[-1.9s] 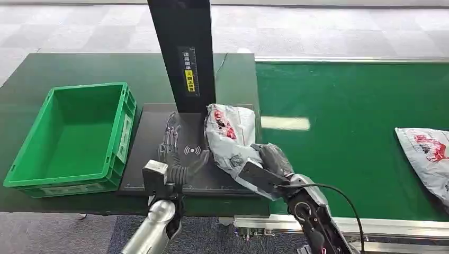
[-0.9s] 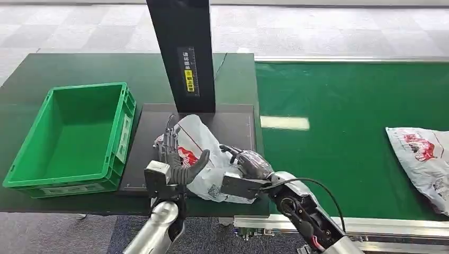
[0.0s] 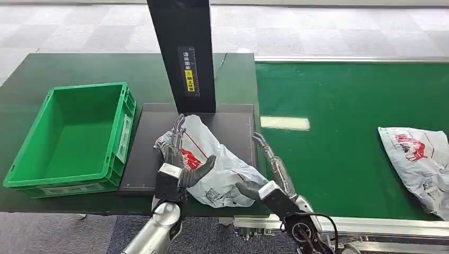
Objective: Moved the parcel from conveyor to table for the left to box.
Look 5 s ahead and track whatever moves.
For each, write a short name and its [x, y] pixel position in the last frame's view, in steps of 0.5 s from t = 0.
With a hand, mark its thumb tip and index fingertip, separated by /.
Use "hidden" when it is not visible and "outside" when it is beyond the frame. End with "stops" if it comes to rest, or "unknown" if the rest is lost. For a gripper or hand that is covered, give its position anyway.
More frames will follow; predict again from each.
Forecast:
white plastic parcel with red print: [208, 165] [209, 165] [209, 166] [209, 167] [208, 167] [206, 169] [204, 170] [202, 171] [200, 172] [195, 175] [193, 176]
white plastic parcel with red print: [420, 168] [415, 168] [412, 169] [408, 169] [404, 169] [400, 169] [396, 169] [392, 169] [387, 169] [382, 169] [376, 169]
left robot hand: [213, 156]/[183, 115] [232, 171]/[213, 126] [230, 180]/[220, 135] [225, 173]/[220, 147] [218, 166]/[216, 156] [200, 153]/[203, 149] [193, 150]/[199, 149] [203, 163]/[207, 159] [212, 175]/[215, 169] [197, 163]/[200, 157] [175, 141]/[180, 135]
right robot hand: [238, 185]/[255, 133] [306, 158]/[361, 116] [305, 154]/[369, 117] [303, 152]/[366, 116] [302, 152]/[364, 115] [303, 152]/[365, 115] [301, 151]/[363, 114] [297, 149]/[356, 110] [293, 147]/[349, 106] [294, 149]/[349, 108] [296, 152]/[351, 111]

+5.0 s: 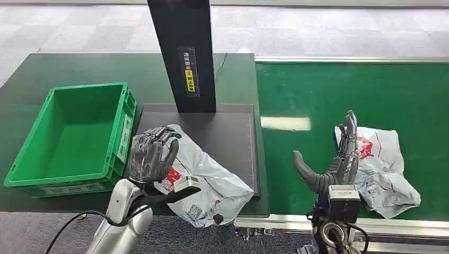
white plastic parcel with red print: [193, 176] [188, 176] [184, 177] [181, 177] [180, 177] [180, 178] [180, 179] [184, 180] [192, 183] [198, 166] [147, 107]
white plastic parcel with red print: [376, 169] [371, 169] [366, 169] [361, 169] [355, 168] [350, 168] [345, 168] [341, 168] [336, 169] [330, 169] [325, 169]
left robot hand: [175, 141]/[180, 135] [175, 149]/[179, 141] [175, 158]/[178, 148] [171, 163]/[176, 149] [161, 162]/[171, 141] [151, 162]/[167, 133] [146, 170]/[167, 138] [154, 185]/[178, 157] [169, 186]/[187, 167] [176, 171]/[183, 162] [131, 130]/[128, 119]
right robot hand: [296, 152]/[351, 111] [300, 153]/[355, 113] [304, 155]/[358, 115] [307, 158]/[363, 118] [311, 161]/[368, 122] [315, 165]/[373, 125] [316, 166]/[374, 125] [314, 164]/[372, 122] [312, 165]/[369, 123] [309, 167]/[366, 125] [310, 173]/[367, 132]

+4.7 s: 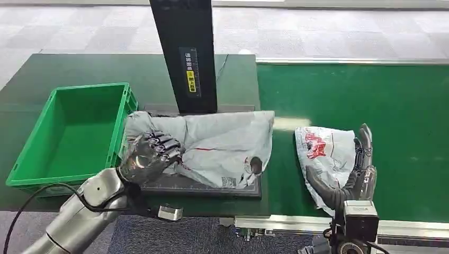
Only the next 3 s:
white plastic parcel with red print: [202, 147] [110, 79] [92, 97] [74, 114] [55, 131] stops
white plastic parcel with red print: [328, 169] [323, 168] [318, 168] [312, 167] [307, 167] [302, 167] [298, 167]
left robot hand: [176, 160]/[180, 151] [100, 109]/[93, 98] [93, 114]/[75, 95] [85, 119]/[56, 93] [77, 124]/[37, 90] [135, 149]/[97, 114] [176, 166]/[149, 121]
right robot hand: [309, 167]/[364, 124] [311, 178]/[368, 138] [311, 176]/[368, 135] [310, 174]/[368, 133] [309, 172]/[368, 131] [279, 185]/[303, 138] [269, 171]/[291, 124]

